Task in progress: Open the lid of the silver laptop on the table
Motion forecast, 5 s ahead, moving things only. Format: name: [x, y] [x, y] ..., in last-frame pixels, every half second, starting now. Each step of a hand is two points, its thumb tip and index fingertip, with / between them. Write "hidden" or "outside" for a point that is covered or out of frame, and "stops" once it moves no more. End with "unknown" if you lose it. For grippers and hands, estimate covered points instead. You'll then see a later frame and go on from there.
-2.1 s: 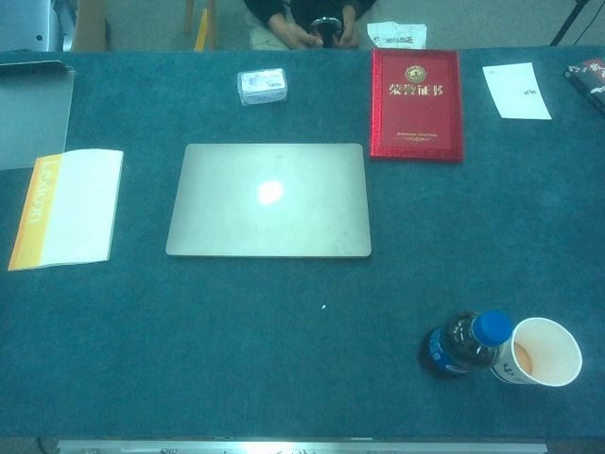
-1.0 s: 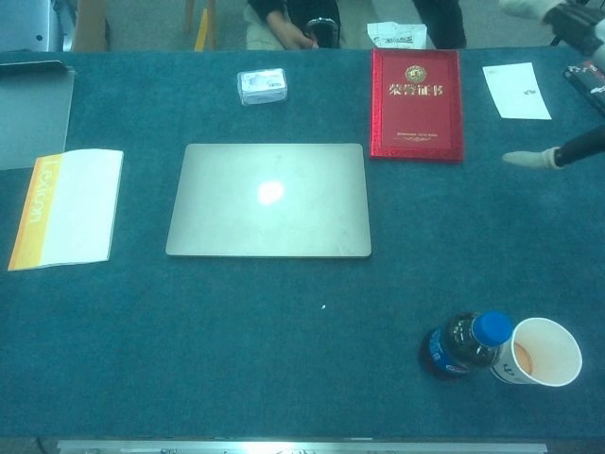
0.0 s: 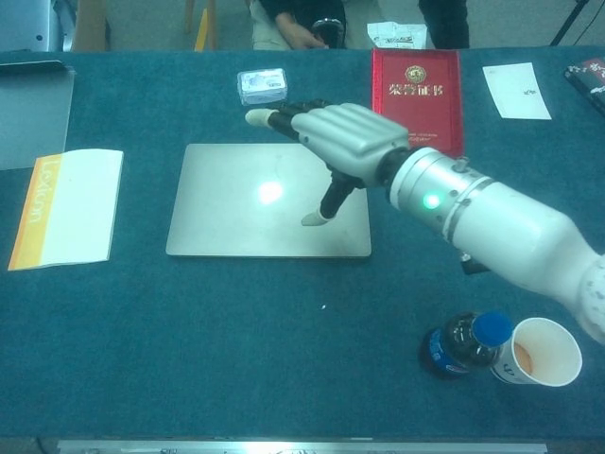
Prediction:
silver laptop: [270, 200] [270, 200] [270, 200] [270, 200] [270, 200] [268, 197] [265, 190] [269, 182] [271, 174] [270, 169] [269, 166]
left robot hand: outside outside outside outside outside outside outside outside outside [0, 248]/[53, 200] [37, 254]/[92, 204]
right robot hand: [302, 222]/[247, 117] [267, 248]/[208, 158] [267, 265]/[211, 187] [261, 263]/[206, 188] [258, 262]/[203, 188] [252, 256]/[200, 188] [246, 235]/[195, 174] [251, 209]/[199, 145] [254, 190]/[202, 124] [252, 177]/[200, 110] [251, 170]/[198, 104]

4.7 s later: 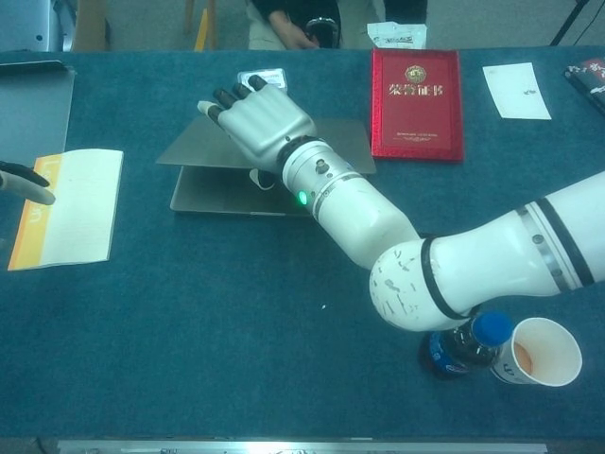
silver laptop: [269, 167] [269, 166] [268, 164] [268, 164] [269, 163] [271, 162] [271, 160] [271, 160] [272, 159] [273, 136] [273, 113]
left robot hand: [0, 248]/[53, 200] [62, 259]/[118, 207] [108, 257]/[162, 209] [143, 253]/[192, 210] [161, 251]/[206, 211] [164, 253]/[208, 214] stops
right robot hand: [251, 172]/[199, 105] [251, 169]/[197, 103] [251, 166]/[197, 99] [251, 166]/[198, 98] [251, 164]/[197, 97] [253, 163]/[199, 97] [254, 159]/[201, 93] [256, 151]/[203, 85] [266, 121]/[217, 51] [286, 75]/[245, 1] [311, 34]/[276, 0]
human hand on the right: outside outside [345, 30]/[344, 40] [339, 40]/[342, 46] [338, 46]/[344, 50] [339, 47]/[344, 52] [338, 47]/[344, 52] [338, 47]/[344, 52] [338, 47]/[344, 52] outside outside

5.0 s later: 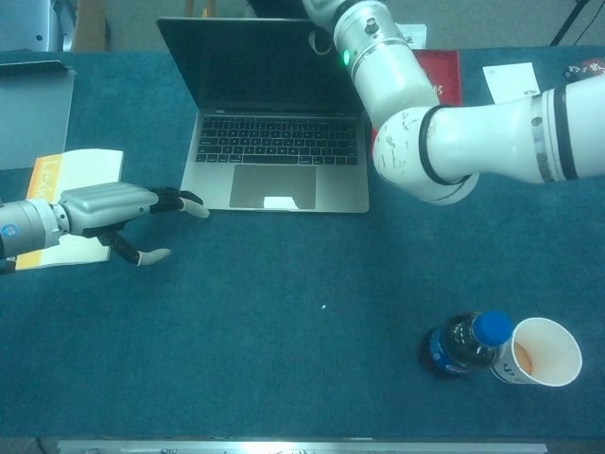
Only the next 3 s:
silver laptop: [273, 113] [274, 106] stops
left robot hand: [168, 252]/[208, 215] [168, 251]/[208, 214] [168, 249]/[207, 212] [155, 235]/[194, 195] [104, 193]/[142, 142] outside outside
right robot hand: [311, 34]/[276, 0] [343, 13]/[310, 0] [361, 0]/[331, 0] [367, 0]/[338, 0] [419, 0]/[391, 0] [521, 24]/[517, 0] outside

